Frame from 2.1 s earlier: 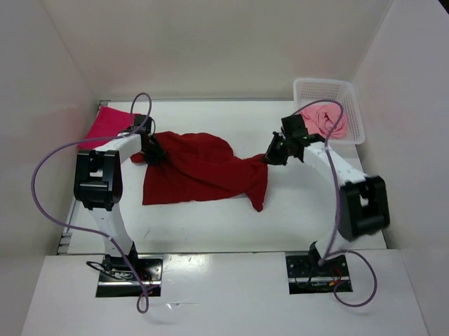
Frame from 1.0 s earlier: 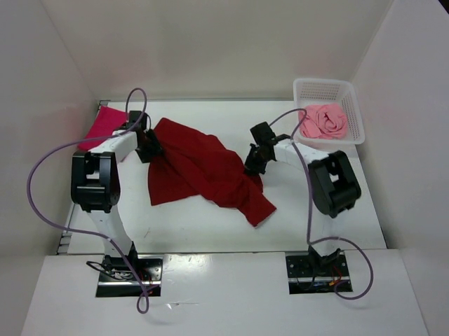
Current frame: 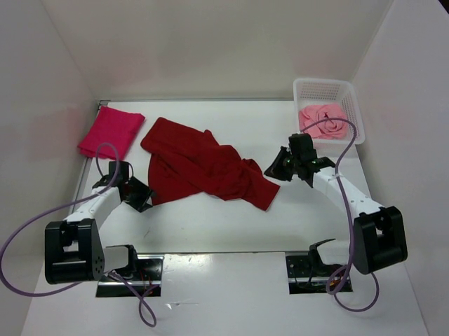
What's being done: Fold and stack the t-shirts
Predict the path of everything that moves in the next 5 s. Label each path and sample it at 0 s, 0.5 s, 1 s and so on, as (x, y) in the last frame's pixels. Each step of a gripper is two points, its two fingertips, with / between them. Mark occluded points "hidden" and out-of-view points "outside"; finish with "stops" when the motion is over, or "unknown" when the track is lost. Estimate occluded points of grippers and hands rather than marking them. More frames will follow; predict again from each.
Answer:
robot's left gripper: (152, 205)/(157, 197) (155, 197)/(155, 197) (130, 161)/(130, 161) (134, 163)/(134, 163) (145, 159)/(145, 159) (137, 142)/(137, 142) (134, 146)/(134, 146) (140, 149)/(140, 149) (141, 147)/(141, 147) (140, 133)/(140, 133) (136, 126)/(136, 126)
robot's right gripper: (265, 173)/(266, 173) (270, 173)/(279, 180) (271, 190)/(280, 197) (259, 198)/(266, 203) (262, 186)/(262, 186) (239, 234)/(255, 235) (259, 222)/(264, 224) (256, 185)/(264, 190) (252, 182)/(252, 182) (260, 163)/(260, 163) (244, 183)/(244, 183)

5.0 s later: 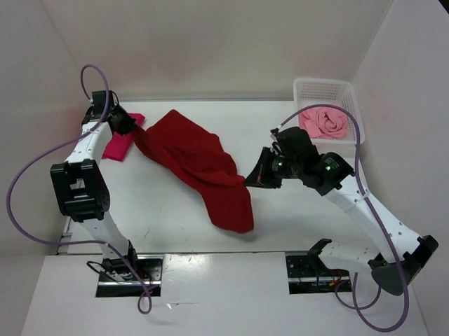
dark red t-shirt: (196, 167) (196, 168) (199, 166) (200, 166) (199, 165) (197, 161) (204, 133) (209, 120) (209, 137) (213, 75) (215, 120)
robot's left gripper: (136, 126)/(136, 126) (137, 129)/(137, 129) (140, 144)/(140, 144) (154, 158)/(154, 158) (153, 158)/(153, 158) (158, 151)/(158, 151) (106, 60)/(106, 60) (85, 44)/(85, 44) (125, 79)/(125, 79) (105, 26)/(105, 26) (134, 141)/(134, 141)
robot's right gripper: (244, 183)/(244, 183) (253, 179)/(253, 179) (260, 181)/(266, 185) (258, 219)/(264, 224) (255, 219)/(257, 221) (259, 195)/(259, 195) (312, 68)/(312, 68) (321, 32)/(321, 32) (282, 41)/(282, 41) outside (284, 164)/(284, 164)

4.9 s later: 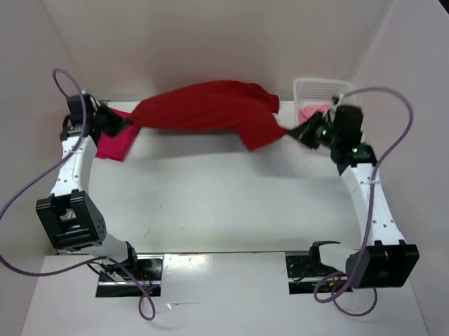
dark red t-shirt: (214, 109) (216, 152) (216, 150) (216, 145) (216, 142) (216, 141) (216, 141) (217, 145) (218, 153) (219, 160) (219, 160)
robot's left gripper: (131, 121)/(131, 121) (141, 186)/(141, 186) (140, 175)/(140, 175) (140, 160)/(140, 160) (143, 149)/(143, 149) (131, 152)/(135, 146) (135, 177)/(138, 172) (137, 172)/(137, 172) (134, 194)/(135, 193) (143, 170)/(144, 169) (183, 177)/(183, 177)
robot's right gripper: (288, 132)/(288, 132) (284, 192)/(284, 192) (284, 183)/(284, 183) (287, 141)/(287, 141) (285, 128)/(285, 128) (289, 145)/(289, 145) (286, 173)/(293, 179) (290, 174)/(290, 174) (298, 188)/(299, 191) (283, 175)/(283, 175) (268, 184)/(268, 184)

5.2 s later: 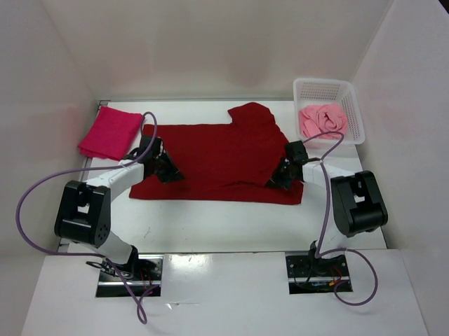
dark red t-shirt: (219, 160) (219, 160) (219, 160) (219, 160) (219, 160) (219, 160) (219, 160) (219, 166) (220, 179) stops
robot's left gripper: (184, 177)/(184, 177) (181, 179)/(181, 179) (180, 178)/(180, 178) (180, 180)/(180, 180) (180, 180)/(181, 180) (180, 180)/(181, 180) (183, 181)/(184, 181) (182, 188)/(183, 187) (183, 211)/(184, 210) (160, 137)/(160, 137) (135, 142)/(141, 137)
robot's right gripper: (267, 185)/(267, 185) (257, 171)/(257, 171) (252, 146)/(254, 148) (262, 178)/(269, 182) (261, 182)/(261, 182) (246, 156)/(246, 156) (244, 154)/(244, 154) (245, 187)/(245, 187) (250, 208)/(250, 208) (243, 177)/(243, 177) (241, 181)/(241, 181)

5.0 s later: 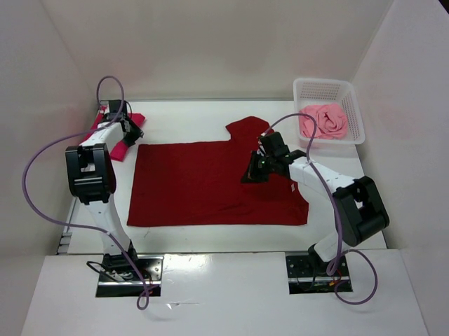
robot's left gripper: (135, 143)/(141, 137) (136, 148)/(142, 144) (140, 146)/(140, 146) (145, 143)/(145, 143) (147, 145)/(147, 145) (148, 144)/(148, 144) stops
robot's right gripper: (241, 181)/(241, 181) (240, 182)/(240, 182) (240, 147)/(244, 149) (252, 109)/(260, 112) (257, 117)/(265, 119) (256, 113)/(256, 113) (262, 103)/(270, 106) (263, 117)/(270, 121) (260, 118)/(268, 122) (257, 121)/(263, 123) (257, 111)/(259, 112)

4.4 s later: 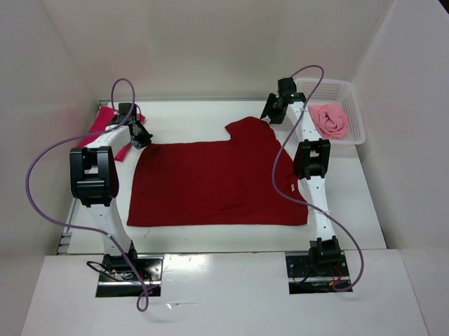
dark red t-shirt: (220, 181) (220, 180) (220, 179) (220, 179) (220, 179) (220, 179) (220, 180) (218, 187) (218, 190) (218, 193) (218, 195)
robot's left gripper: (150, 143)/(150, 143) (150, 143)/(150, 143) (151, 142)/(151, 142) (151, 142)/(151, 142) (152, 142)/(152, 142) (152, 142)/(152, 142) (148, 141)/(148, 141) (139, 159)/(139, 159) (135, 168)/(135, 168) (125, 177)/(128, 172) (151, 175)/(155, 171)
robot's right gripper: (260, 119)/(268, 123) (255, 119)/(255, 119) (259, 112)/(267, 115) (257, 110)/(265, 114) (255, 114)/(258, 116) (256, 113)/(256, 113) (274, 119)/(274, 119) (283, 156)/(283, 156) (289, 184)/(289, 184) (289, 193)/(295, 197) (251, 179)/(262, 182)

